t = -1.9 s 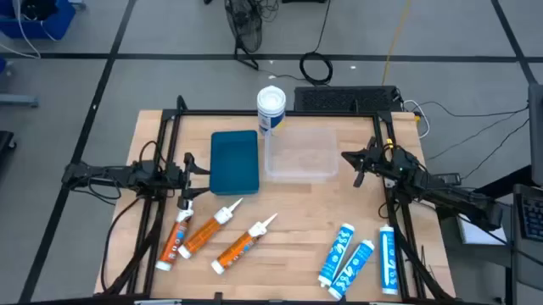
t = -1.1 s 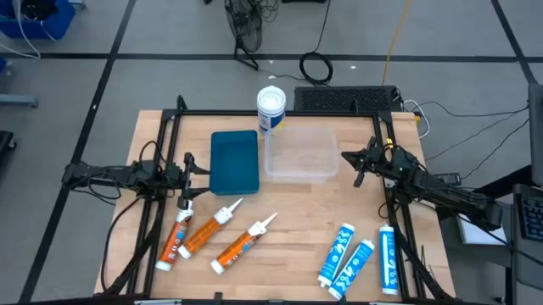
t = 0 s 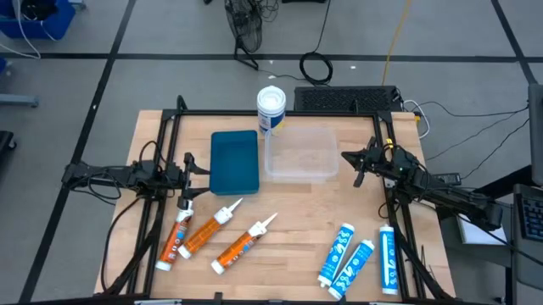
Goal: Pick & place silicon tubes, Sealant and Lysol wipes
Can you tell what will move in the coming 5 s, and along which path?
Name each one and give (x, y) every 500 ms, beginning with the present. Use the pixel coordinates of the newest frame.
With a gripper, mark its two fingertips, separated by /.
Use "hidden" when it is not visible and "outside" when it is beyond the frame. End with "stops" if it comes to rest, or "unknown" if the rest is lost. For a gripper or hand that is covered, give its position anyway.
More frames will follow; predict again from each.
blue silicone tube: (389, 259) (389, 259) (389, 259) (389, 259) (389, 259) (389, 259) (389, 259) (389, 259) (389, 259) (389, 259) (374, 250)
robot's right gripper: (341, 154)/(341, 154) (341, 154)/(341, 154) (341, 154)/(341, 154) (341, 154)/(341, 154) (340, 155)/(340, 155) (340, 158)/(340, 158) (369, 190)/(369, 190) (323, 257)/(323, 257) (392, 272)/(392, 272) (409, 283)/(409, 283) (388, 263)/(388, 263)

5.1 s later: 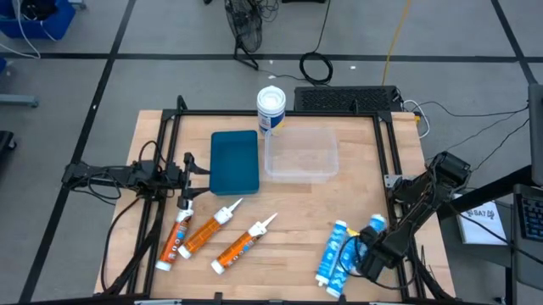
blue silicone tube: (370, 248) (336, 235) (313, 226) (298, 222) (287, 219) (295, 217) (318, 203) (331, 192) stops
blue silicone tube: (344, 266) (318, 254) (293, 247) (276, 242) (265, 238) (259, 235) (259, 235) (262, 236) (266, 236) (270, 237) (273, 238)
blue silicone tube: (331, 252) (305, 243) (282, 236) (266, 231) (255, 227) (248, 224) (248, 224) (250, 225) (254, 225) (257, 226) (260, 227)
orange sealant tube: (242, 245) (242, 245) (241, 244) (237, 242) (231, 239) (226, 236) stops
robot's right gripper: (379, 260)/(379, 260) (356, 245)/(356, 245) (313, 251)/(313, 251) (291, 258)/(290, 251) (287, 226)/(288, 213) (277, 223)/(276, 213) (298, 219)/(299, 209) (340, 197)/(348, 186) (331, 200)/(339, 189) (335, 202)/(343, 190) (339, 204)/(345, 193)

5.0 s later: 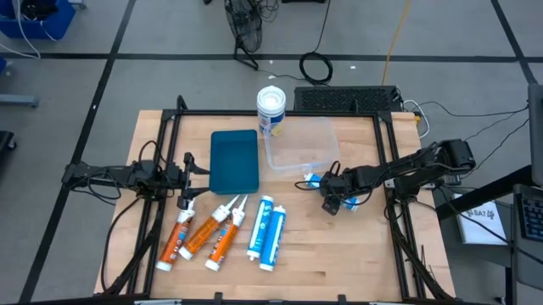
blue silicone tube: (332, 192) (332, 197) (333, 201) (326, 197) (322, 192) (309, 187) (291, 181) (266, 174) (246, 169) stops
blue silicone tube: (273, 238) (278, 239) (284, 241) (292, 243) (300, 246) (310, 248) (321, 251) (332, 254) (345, 257) (359, 261) (375, 264)
blue silicone tube: (260, 227) (262, 227) (264, 228) (266, 228) (269, 229) (274, 231) (280, 232) (287, 233) (294, 235) (303, 238) (314, 240)
robot's left gripper: (214, 174)/(212, 189) (214, 174)/(212, 189) (214, 174)/(212, 189) (214, 174)/(212, 189) (214, 174)/(212, 189) (214, 174)/(212, 189) (210, 158)/(212, 170) (214, 153)/(216, 166) (241, 164)/(243, 181) (247, 160)/(249, 177) (246, 159)/(249, 176)
robot's right gripper: (339, 204)/(345, 193) (341, 211)/(346, 203) (328, 208)/(333, 200) (314, 207)/(317, 195) (306, 205)/(304, 192) (305, 192)/(303, 180) (295, 188)/(293, 175) (254, 179)/(253, 166) (239, 177)/(238, 164) stops

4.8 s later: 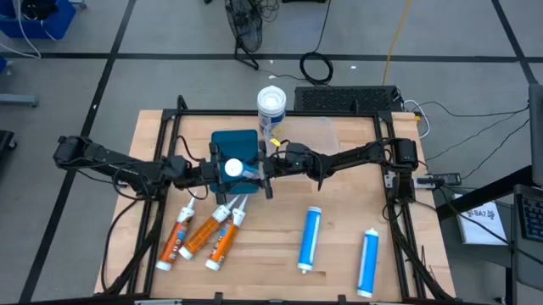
blue silicone tube: (246, 171) (246, 171) (246, 170) (244, 170) (241, 168) (238, 164) (234, 159) (220, 160) (219, 165) (228, 165) (235, 165)
blue silicone tube: (368, 263) (384, 267) stops
blue silicone tube: (310, 239) (321, 241) (333, 244) (346, 247) (357, 250) (365, 252) (372, 253) stops
robot's left gripper: (246, 159)/(249, 176) (246, 161)/(249, 175) (247, 162)/(249, 177) (247, 162)/(249, 177) (242, 160)/(244, 175) (240, 158)/(243, 173) (236, 148)/(241, 161) (221, 146)/(228, 155) (221, 151)/(229, 158) stops
robot's right gripper: (239, 180)/(238, 167) (239, 180)/(238, 167) (239, 181)/(238, 161) (239, 182)/(238, 159) (254, 184)/(252, 162) (284, 168)/(288, 145) (305, 167)/(310, 144) stops

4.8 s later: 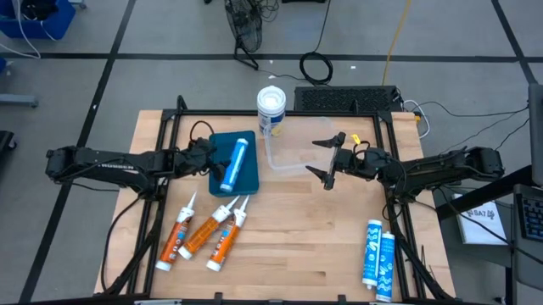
blue silicone tube: (372, 253) (372, 253) (372, 253) (372, 253) (372, 253) (372, 253) (372, 253) (357, 253) (343, 253) (329, 254) (317, 257)
robot's left gripper: (219, 148)/(232, 161) (220, 148)/(231, 161) (226, 145)/(235, 162) (231, 149)/(236, 170) stops
robot's right gripper: (305, 164)/(311, 142) (305, 164)/(311, 142) (304, 166)/(310, 145) (303, 188)/(305, 163) (315, 217)/(323, 196) (338, 256)/(359, 252) (358, 264)/(381, 263) (346, 250)/(367, 247) (331, 245)/(349, 239) (316, 280)/(328, 273) outside

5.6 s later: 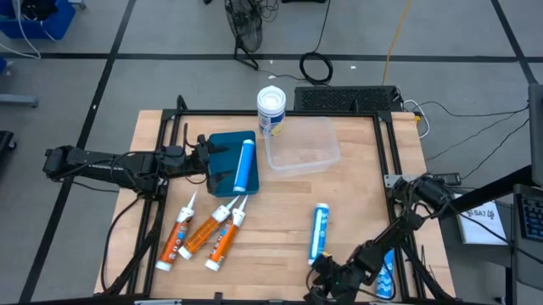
blue silicone tube: (318, 235) (327, 237) (335, 239) (342, 240) (346, 241) (347, 241) (347, 241) (347, 241) (346, 240) (343, 240) (341, 240)
robot's right gripper: (303, 298)/(313, 285) (300, 278)/(305, 259) (326, 228)/(346, 225) (333, 245)/(353, 238) (342, 240)/(362, 235) (341, 239)/(361, 234) (341, 238)/(361, 234) (341, 238)/(361, 234) (342, 238)/(359, 234) stops

